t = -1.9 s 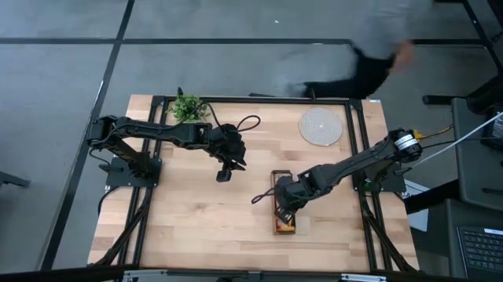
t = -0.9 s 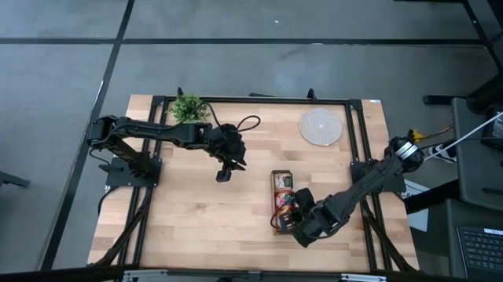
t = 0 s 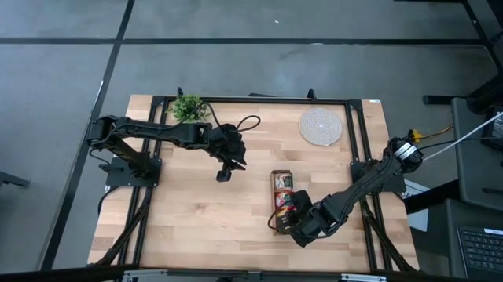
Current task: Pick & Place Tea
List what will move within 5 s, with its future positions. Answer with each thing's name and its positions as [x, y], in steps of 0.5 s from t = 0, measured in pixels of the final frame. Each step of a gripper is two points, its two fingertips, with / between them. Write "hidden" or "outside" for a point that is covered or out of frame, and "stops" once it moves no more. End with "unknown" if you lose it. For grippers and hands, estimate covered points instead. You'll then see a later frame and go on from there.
wooden tea box with tea bags: [284, 202] [284, 202] [284, 202] [284, 202] [284, 202] [284, 202] [284, 202] [284, 202] [282, 197] [277, 168] [276, 160]
robot's left gripper: [246, 165]/[245, 169] [246, 165]/[245, 169] [246, 165]/[245, 169] [247, 167]/[246, 171] [234, 164]/[232, 169] [222, 143]/[222, 147] [241, 157]/[241, 162] [259, 156]/[258, 160] [260, 157]/[260, 161] [259, 157]/[259, 161] [256, 158]/[255, 162]
robot's right gripper: [288, 218]/[291, 217] [287, 212]/[290, 210] [289, 211]/[293, 208] [281, 207]/[284, 204] [275, 203]/[276, 198] [281, 212]/[281, 207] [278, 233]/[278, 230] [282, 247]/[283, 243] [292, 241]/[293, 237] [303, 186]/[307, 184] [310, 176]/[313, 174]

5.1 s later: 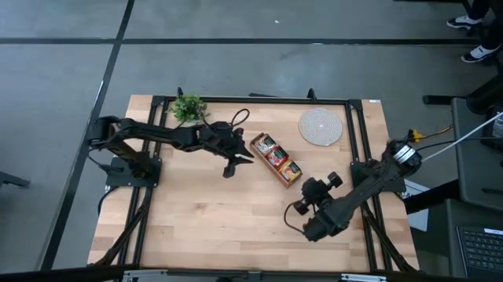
robot's left gripper: [255, 158]/[254, 162] [240, 150]/[241, 155] [238, 145]/[239, 149] [237, 138]/[238, 143] [236, 145]/[237, 150] [230, 155]/[230, 159] [208, 152]/[208, 157] [202, 151]/[202, 155] [200, 152]/[200, 156] [201, 156]/[201, 160] [201, 156]/[201, 160]
robot's right gripper: [307, 181]/[310, 178] [290, 196]/[291, 196] [302, 198]/[301, 198] [311, 189]/[311, 188] [314, 183]/[314, 183] [314, 178]/[314, 178] stops

